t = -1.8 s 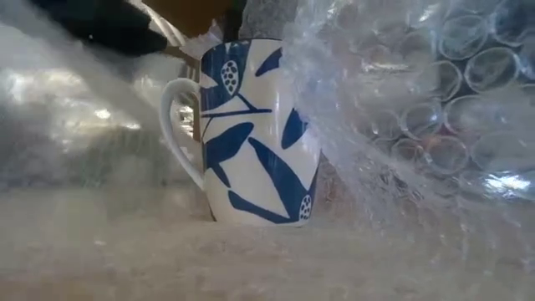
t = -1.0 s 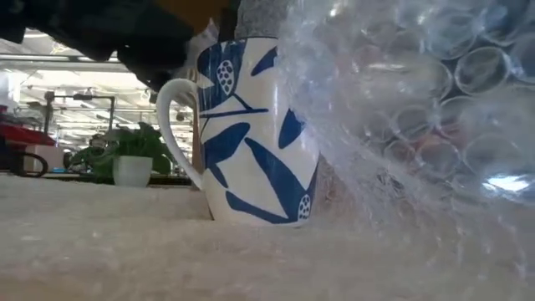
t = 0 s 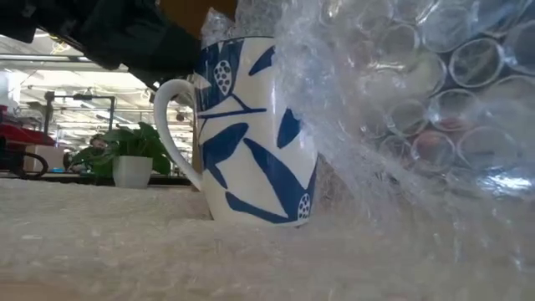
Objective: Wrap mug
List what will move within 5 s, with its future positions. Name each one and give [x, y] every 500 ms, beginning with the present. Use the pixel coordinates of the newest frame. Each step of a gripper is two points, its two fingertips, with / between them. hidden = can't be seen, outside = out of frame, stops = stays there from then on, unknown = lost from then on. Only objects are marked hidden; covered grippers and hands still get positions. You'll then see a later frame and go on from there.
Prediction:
white mug with blue pattern: [251, 131] [250, 131] [245, 132] [222, 137] [229, 136] [245, 134] [263, 133] [288, 138] [291, 137] [287, 136] [280, 137]
clear bubble wrap sheet: [336, 174] [335, 173] [335, 168] [336, 155] [336, 154] [335, 157] [336, 161] [341, 168] stops
left gripper: [232, 71]/[209, 103] [232, 71]/[209, 103] [225, 76]/[203, 106] [194, 103]/[177, 124] [203, 106]/[185, 125] [221, 102]/[202, 121] [240, 98]/[219, 119] [238, 84]/[217, 111] [181, 39]/[158, 73] [238, 64]/[209, 93] [269, 72]/[242, 99]
right gripper: outside outside outside outside outside outside [319, 43]/[346, 41] [310, 36]/[348, 41] [329, 44]/[365, 51] [321, 36]/[354, 36] [314, 30]/[348, 31]

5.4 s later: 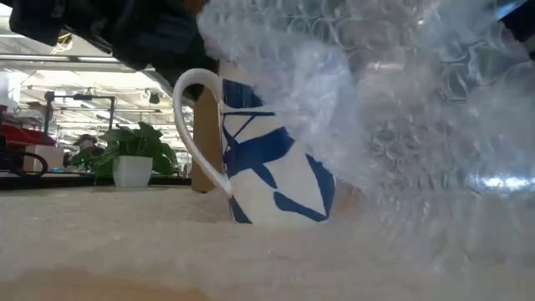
white mug with blue pattern: [270, 138] [270, 138] [271, 138] [271, 138] [271, 137] [270, 136] [268, 135] [266, 135] [260, 133] [251, 131] [240, 130]
clear bubble wrap sheet: [333, 167] [332, 167] [284, 173] [265, 162] [243, 156] [230, 152] [227, 150] [225, 150] [215, 148] [196, 145] [176, 141]
left gripper: [257, 90]/[236, 110] [257, 90]/[236, 110] [259, 88]/[237, 109] [259, 86]/[237, 107] [174, 54]/[153, 83] [89, 68]/[72, 108] [56, 102]/[33, 141] [48, 128]/[31, 168] [46, 146]/[27, 183] [64, 125]/[41, 157] [93, 84]/[75, 113]
right gripper: [301, 33]/[334, 38] [297, 33]/[331, 38] [263, 47]/[297, 44] [268, 60]/[298, 53] [257, 63]/[287, 60] [246, 63]/[275, 64] [242, 62]/[270, 65] [240, 61]/[268, 64] [235, 58]/[262, 61] [225, 54]/[252, 56] [214, 49]/[241, 51]

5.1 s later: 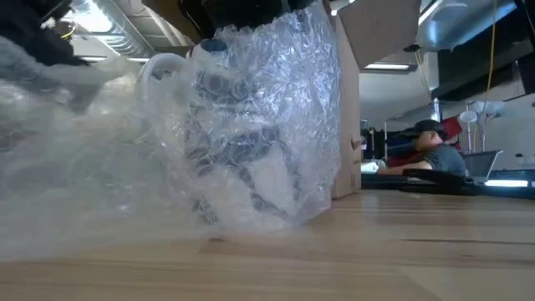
white mug with blue pattern: [238, 130] [217, 127] [188, 125] [190, 125] [190, 125] [190, 125] [190, 125] [190, 125] [190, 125] [185, 126] [177, 129]
clear bubble wrap sheet: [171, 140] [153, 125] [149, 120] [152, 121] [153, 121] [153, 122] [154, 122] [154, 123] [154, 124] [151, 122] [143, 119]
left gripper: [99, 75]/[82, 105] [128, 41]/[111, 64] [157, 19]/[140, 43] [167, 13]/[146, 29] outside outside outside outside outside outside [92, 42]/[54, 71]
right gripper: [211, 48]/[238, 50] [188, 43]/[215, 44] [159, 37]/[189, 37] [161, 36]/[191, 36] [161, 36]/[192, 36] [161, 36]/[192, 36] [161, 36]/[192, 36] [161, 36]/[192, 36] [161, 36]/[192, 36] [158, 35]/[192, 32] [150, 39]/[188, 37]

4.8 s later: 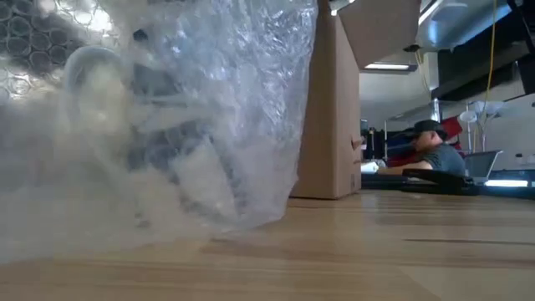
white mug with blue pattern: [181, 126] [170, 133] [161, 139] [161, 140] [161, 140] [156, 140] [147, 140] [135, 139] stops
clear bubble wrap sheet: [149, 121] [134, 116] [123, 113] [121, 119] [120, 122] [116, 119] [111, 116] [105, 114] stops
left gripper: [92, 42]/[54, 71] outside outside outside outside outside outside outside outside [50, 17]/[33, 38] [88, 35]/[71, 50]
right gripper: [155, 33]/[192, 29] [143, 47]/[181, 48] [134, 59]/[170, 64] [134, 64]/[166, 68] [134, 67]/[163, 71] [129, 67]/[158, 71] [120, 66]/[149, 70] [111, 65]/[139, 69] [109, 64]/[136, 69] [109, 64]/[136, 68] [104, 64]/[130, 68]

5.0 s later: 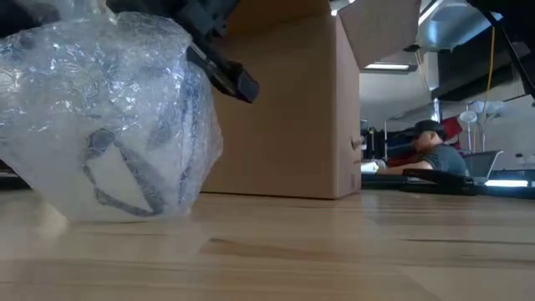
white mug with blue pattern: [132, 138] [134, 139] [136, 138] [139, 137] [140, 136] [136, 138] [136, 138] [140, 138] [128, 137] [120, 134] [119, 127]
clear bubble wrap sheet: [105, 111] [108, 110] [111, 110] [114, 109] [114, 109] [111, 109] [111, 107] [114, 105] [106, 106] [105, 107] [119, 109]
left gripper: [88, 35]/[71, 50] [88, 37]/[71, 51] [91, 34]/[75, 49] [97, 31]/[80, 47] [95, 34]/[77, 49] [71, 25]/[50, 42] [92, 4]/[54, 17] [33, 13]/[13, 33] [25, 36]/[8, 61] [19, 59]/[6, 94] [22, 77]/[13, 140]
right gripper: [104, 64]/[130, 68] [125, 49]/[151, 56] outside outside outside [127, 13]/[152, 17] [130, 13]/[159, 21] [142, 25]/[167, 38] [119, 40]/[146, 52] [108, 52]/[138, 62] [134, 50]/[167, 57]

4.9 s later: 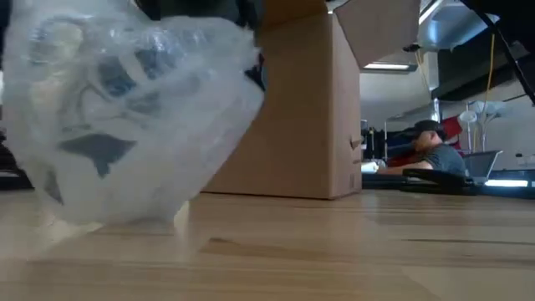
white mug with blue pattern: [122, 126] [105, 131] [88, 135] [141, 130] [171, 124] [159, 126] [148, 128] stops
clear bubble wrap sheet: [122, 109] [106, 111] [90, 113] [142, 114] [169, 111] [154, 113] [142, 114] stops
left gripper: [21, 75]/[13, 138] [27, 84]/[15, 146] [33, 92]/[18, 155] [99, 79]/[73, 138] [113, 54]/[84, 96] [117, 47]/[88, 75] [120, 41]/[91, 58] [117, 38]/[90, 54] stops
right gripper: [138, 50]/[171, 59] [117, 48]/[150, 52] [96, 46]/[130, 46] [137, 45]/[170, 45] [171, 38]/[205, 42] [162, 40]/[196, 42] [154, 42]/[188, 42] [161, 36]/[196, 36] [181, 26]/[216, 27] [215, 13]/[244, 19] [205, 17]/[234, 27]

